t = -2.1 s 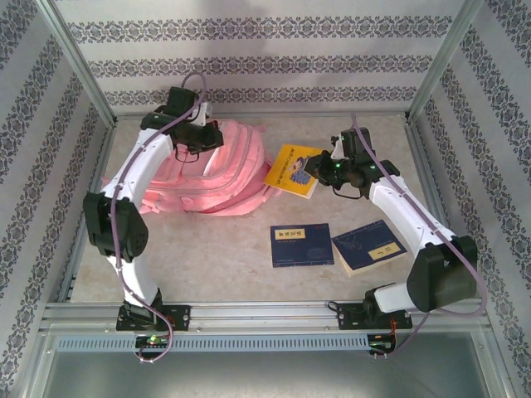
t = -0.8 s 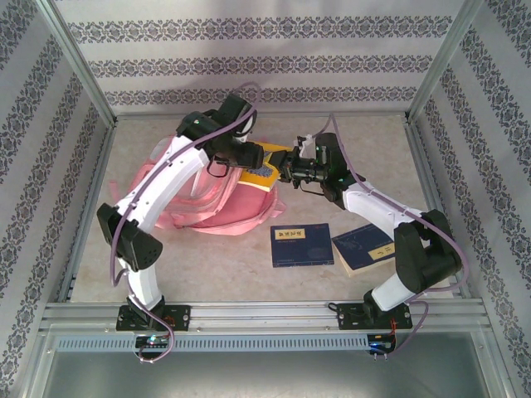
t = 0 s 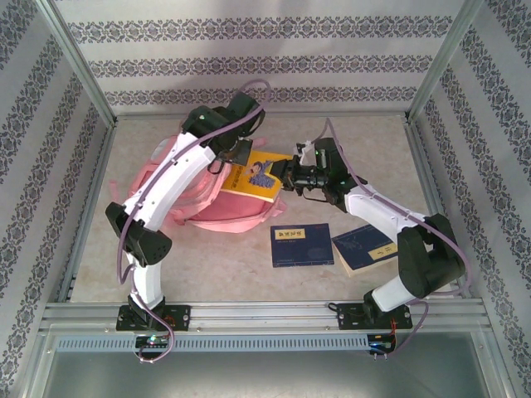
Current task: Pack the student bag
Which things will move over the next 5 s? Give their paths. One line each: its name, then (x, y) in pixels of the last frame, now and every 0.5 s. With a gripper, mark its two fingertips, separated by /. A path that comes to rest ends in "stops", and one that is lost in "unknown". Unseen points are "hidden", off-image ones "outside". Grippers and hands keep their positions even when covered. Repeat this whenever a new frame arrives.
pink backpack: (204, 184) (207, 191) (206, 191) (206, 191) (206, 189) (205, 185) (195, 179) (188, 178) stops
yellow picture book: (255, 175) (252, 193) (241, 172) (225, 171) (215, 168) (210, 164) hidden hidden hidden hidden hidden
thin navy book: (302, 245) (302, 245) (302, 245) (302, 245) (302, 245) (302, 245) (302, 245) (302, 245) (297, 246) (287, 249) (279, 250)
robot's left gripper: (232, 154)/(232, 154) (215, 143)/(215, 143) (212, 144)/(212, 144) (212, 142)/(212, 142) (216, 145)/(216, 145) (220, 149)/(221, 149) (223, 159)/(224, 159) (227, 184)/(241, 185) (244, 237)/(259, 236) (247, 248)/(261, 247) (249, 248)/(258, 248)
robot's right gripper: (265, 173)/(267, 176) (265, 191)/(267, 193) (255, 171)/(257, 174) (235, 174)/(237, 177) (215, 158)/(223, 169) (235, 164)/(253, 172) (305, 212)/(326, 219) (313, 231)/(335, 239) (303, 232)/(324, 238) (300, 242)/(321, 245) (301, 247)/(309, 247)

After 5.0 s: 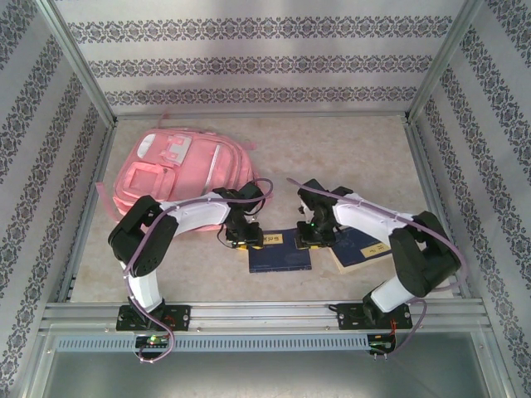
thin navy book: (279, 250) (278, 249) (277, 249) (275, 250) (274, 248) (276, 243) (273, 239) (273, 236) (272, 228) (265, 184) (254, 161)
robot's left gripper: (249, 248)/(258, 248) (248, 248)/(261, 248) (239, 244)/(258, 244) (243, 252)/(257, 251) (243, 252)/(255, 251) (235, 252)/(253, 250) (239, 246)/(254, 236) (245, 241)/(253, 231) (252, 222)/(253, 220) (240, 175)/(241, 173) (229, 159)/(230, 157)
robot's right gripper: (301, 247)/(309, 247) (305, 245)/(306, 245) (305, 245)/(305, 245) (295, 236)/(312, 240) (287, 239)/(297, 239) (300, 239)/(301, 239) (297, 240)/(298, 241) (295, 240)/(296, 240) (301, 232)/(315, 247) (292, 202)/(307, 225) (289, 158)/(291, 186)

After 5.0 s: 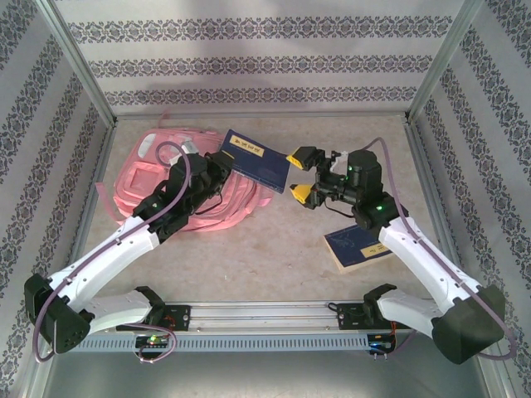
thin navy book: (254, 161) (253, 149) (245, 148) (255, 150) (263, 157) (264, 166) (263, 167) (263, 171) (296, 190) (294, 192) (292, 193)
robot's left gripper: (229, 159)/(230, 157) (227, 149)/(227, 147) (217, 149)/(217, 147) (217, 162)/(219, 152) (211, 175)/(223, 157) (239, 164)/(240, 160) (237, 163)/(238, 161) (230, 170)/(236, 162) (209, 168)/(227, 162) (213, 168)/(225, 166) (217, 162)/(218, 162)
robot's right gripper: (288, 158)/(291, 186) (269, 154)/(269, 177) (267, 140)/(267, 146) (269, 145)/(270, 147) (283, 145)/(283, 148) (283, 155)/(283, 157) (285, 159)/(285, 167) (288, 165)/(288, 167) (313, 183)/(314, 185) (310, 189)/(312, 190) (306, 185)/(308, 186)

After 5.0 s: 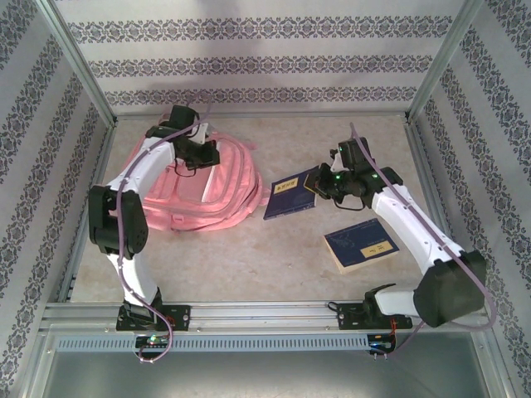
thin navy book: (292, 193) (276, 180) (260, 168) (247, 158) (248, 164) (241, 174) (216, 173) (193, 174) (193, 182) hidden hidden
robot's left gripper: (218, 162)/(218, 162) (210, 152)/(210, 152) (213, 162)/(231, 160) (224, 167)/(243, 169) (227, 160)/(227, 160) (204, 151)/(205, 151) (202, 145)/(202, 145) (203, 142)/(203, 142) (200, 139)/(200, 139) (206, 153)/(207, 153) (214, 167)/(220, 166)
robot's right gripper: (306, 185)/(308, 186) (288, 160)/(289, 161) (264, 151)/(265, 153) (258, 152)/(259, 153) (259, 159)/(260, 161) (258, 166)/(259, 168) (229, 167)/(230, 168) (190, 166)/(202, 178) (202, 158)/(221, 172) (277, 170)/(296, 179) (360, 221)/(383, 239)

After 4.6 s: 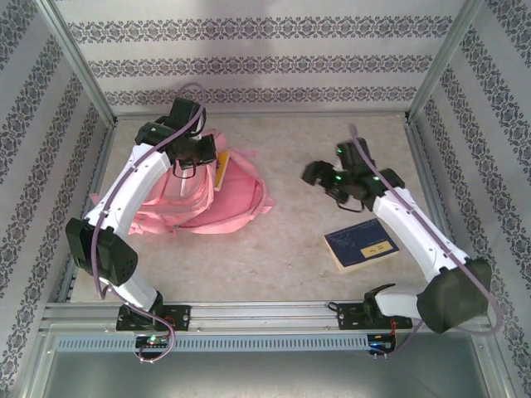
pink backpack: (194, 184) (187, 183) (185, 182) stops
thick navy book: (362, 245) (362, 245) (338, 243) (309, 240) (303, 240) (303, 240) (303, 239) (304, 237) (305, 235) (298, 212) (290, 183)
robot's left gripper: (209, 157)/(209, 157) (212, 168)/(223, 167) (226, 168)/(245, 168) (250, 182)/(269, 183) (272, 218)/(289, 219) (275, 232)/(290, 232) (276, 234)/(289, 234) (276, 234)/(284, 234) (260, 234)/(277, 234) (246, 210)/(263, 203) (267, 195)/(276, 180)
robot's right gripper: (304, 177)/(324, 189) (363, 224)/(386, 243) (343, 226)/(365, 242) (301, 223)/(320, 230) (318, 225)/(335, 238) (315, 232)/(328, 244) (314, 228)/(322, 236) (305, 229)/(310, 234) (308, 229)/(309, 230) (303, 199)/(303, 199) (296, 166)/(296, 167)

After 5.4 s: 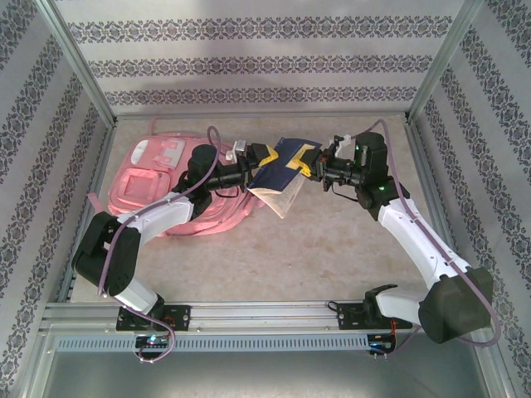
thick navy book: (285, 174) (284, 172) (283, 169) (282, 169) (279, 176) (276, 183) (269, 176) (256, 146) (259, 146) (262, 145) (265, 145)
robot's left gripper: (275, 178)/(277, 156) (276, 172)/(278, 159) (272, 170)/(277, 159) (273, 165)/(277, 153) (265, 171)/(273, 159) (261, 184)/(267, 179) (269, 176)/(270, 175) (244, 143)/(244, 141) (231, 132)/(231, 130) (238, 139)/(238, 137) (230, 157)/(236, 142)
robot's right gripper: (294, 160)/(294, 161) (301, 169)/(301, 171) (300, 165)/(314, 186) (292, 154)/(300, 175) (296, 157)/(297, 158) (290, 168)/(291, 170) (286, 176)/(292, 182) (298, 161)/(306, 180) (265, 151)/(270, 169) (256, 141)/(258, 153) (270, 146)/(271, 148)

